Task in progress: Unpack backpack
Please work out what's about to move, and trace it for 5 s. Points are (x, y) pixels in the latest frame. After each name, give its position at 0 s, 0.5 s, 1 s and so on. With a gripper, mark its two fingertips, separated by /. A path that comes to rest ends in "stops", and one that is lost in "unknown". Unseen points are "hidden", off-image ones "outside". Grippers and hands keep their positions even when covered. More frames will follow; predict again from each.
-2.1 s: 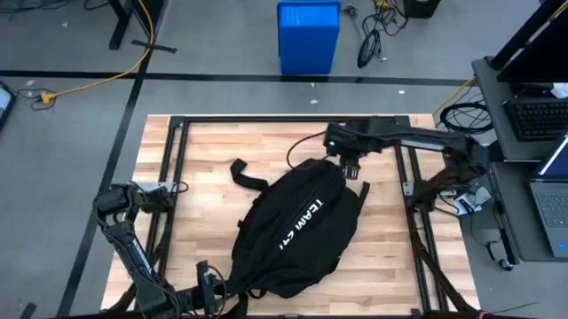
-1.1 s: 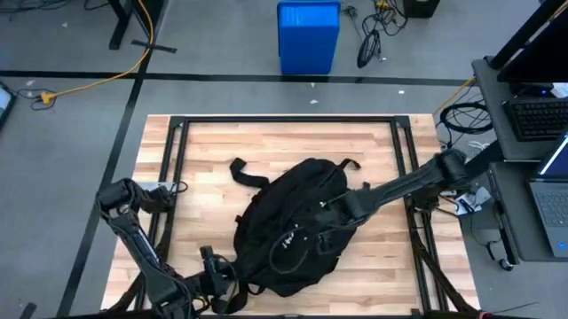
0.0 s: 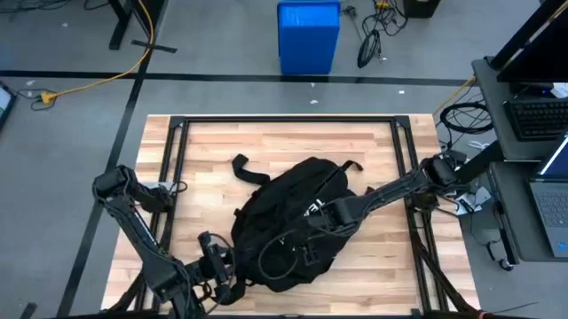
left gripper: (245, 253)/(250, 263) (247, 249)/(255, 261) (250, 246)/(259, 259) (251, 245)/(260, 258) (253, 244)/(263, 256) (257, 241)/(268, 252) (264, 237)/(275, 247) (266, 234)/(276, 243) (268, 230)/(278, 239) (267, 227)/(277, 236) (270, 226)/(279, 235)
right gripper: (282, 229)/(288, 243) (281, 231)/(287, 244) (279, 233)/(285, 246) (277, 234)/(283, 247) (275, 236)/(281, 247) (274, 239)/(279, 248) (275, 241)/(278, 245) (280, 239)/(282, 244) (283, 238)/(286, 243) stops

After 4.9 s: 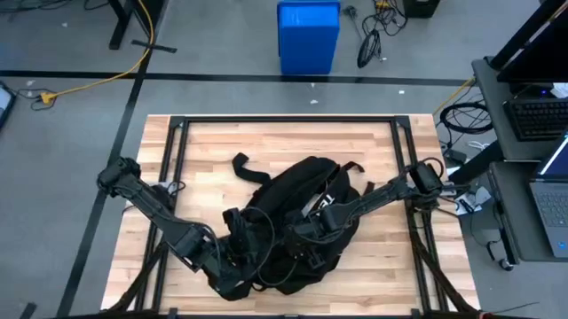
right gripper: (288, 238)/(290, 243) (289, 239)/(291, 243) (291, 241)/(294, 245) (294, 244)/(296, 248) (295, 245)/(297, 249) (295, 245)/(298, 249) (297, 247)/(299, 251) stops

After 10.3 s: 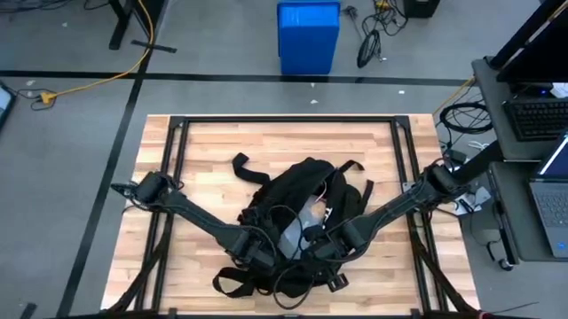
left gripper: (272, 225)/(276, 229) (267, 219)/(270, 222) (261, 212)/(265, 216) stops
right gripper: (299, 255)/(302, 260) (303, 255)/(306, 261) (306, 255)/(311, 262) (296, 240)/(302, 252) (292, 222)/(298, 237) (292, 220)/(297, 235) (289, 221)/(294, 235) (298, 213)/(303, 227) (310, 204)/(314, 218) (323, 190)/(327, 204) (322, 186)/(326, 201)

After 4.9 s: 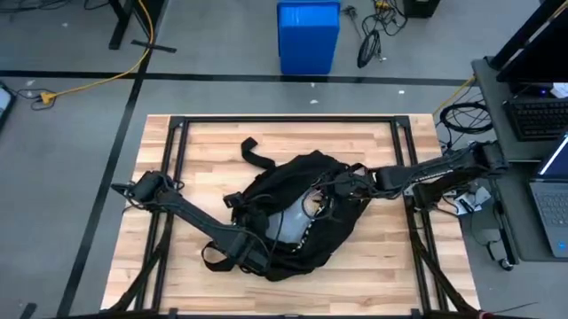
right gripper: (323, 186)/(327, 200) (319, 187)/(323, 202) (316, 184)/(319, 199) (312, 183)/(316, 198) (312, 182)/(317, 196) (313, 182)/(318, 195) (313, 184)/(317, 193) (312, 187)/(314, 191) (311, 188)/(313, 192) (312, 188)/(313, 192) (316, 196)/(318, 200)

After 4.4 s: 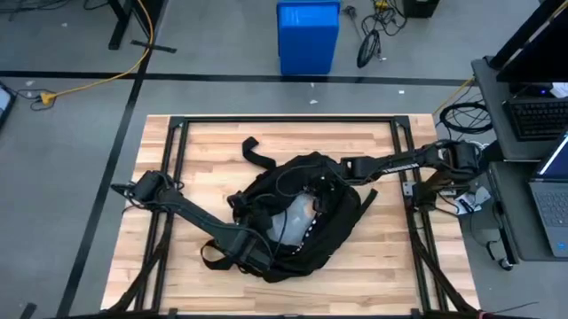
coiled white cable: (311, 189) (314, 194) (317, 199) (319, 204) (339, 186) (358, 169) (368, 161) (364, 167) (360, 173) stops
right gripper: (311, 186)/(312, 191) (315, 195)/(317, 198) (320, 203)/(322, 206) (325, 212)/(328, 214) (338, 194)/(341, 197) (351, 177)/(355, 179) (358, 169)/(362, 170) (354, 174)/(358, 176) (350, 179)/(355, 181) (347, 181)/(354, 184) (343, 182)/(353, 186)

